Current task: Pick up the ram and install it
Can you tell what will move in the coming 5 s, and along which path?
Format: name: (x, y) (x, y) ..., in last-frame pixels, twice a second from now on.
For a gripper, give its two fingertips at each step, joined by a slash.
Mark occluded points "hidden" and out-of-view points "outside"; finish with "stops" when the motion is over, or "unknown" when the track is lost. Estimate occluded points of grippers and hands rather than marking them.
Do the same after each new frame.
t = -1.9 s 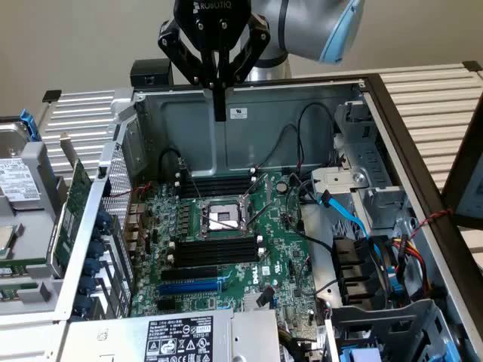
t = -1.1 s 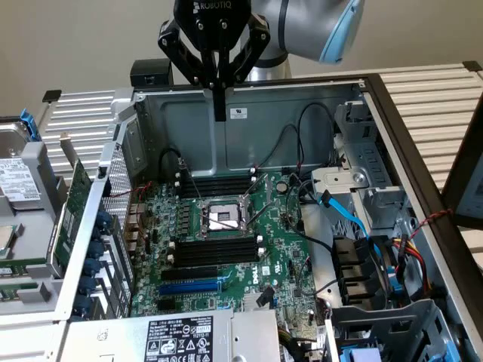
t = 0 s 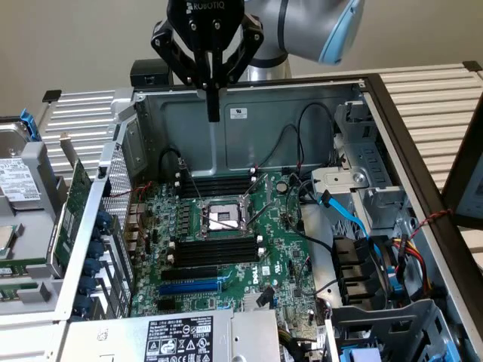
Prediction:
black two-finger gripper: (211, 121)/(217, 121) (194, 123)/(200, 123) (176, 125)/(182, 125) (159, 126)/(165, 126) (141, 128)/(147, 128) (122, 130)/(128, 130) (104, 132)/(110, 132) (85, 134)/(91, 134) (67, 136)/(73, 136) (48, 139)/(54, 139) (29, 143)/(35, 142)

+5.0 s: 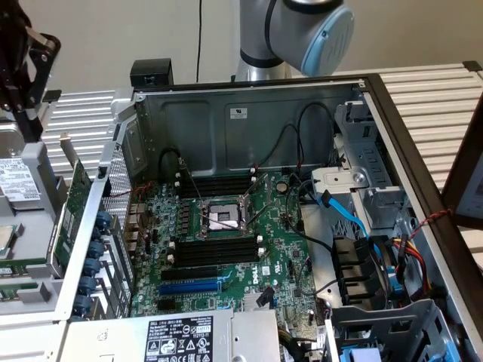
black two-finger gripper: (29, 143)/(35, 142) (9, 146)/(16, 146) outside outside outside outside outside outside outside outside outside

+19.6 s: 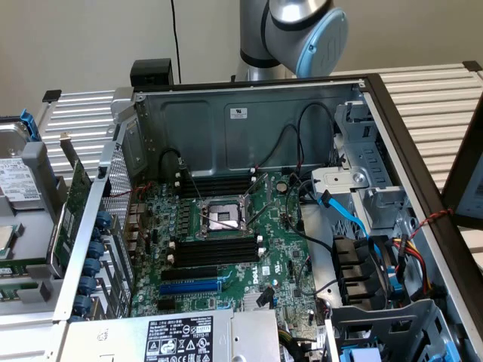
black two-finger gripper: outside outside outside outside (1, 244)/(0, 268) (3, 248)/(0, 273) (7, 254)/(0, 279) (10, 260)/(0, 285) (13, 264)/(2, 290) (16, 268)/(5, 294) (18, 272)/(7, 297)

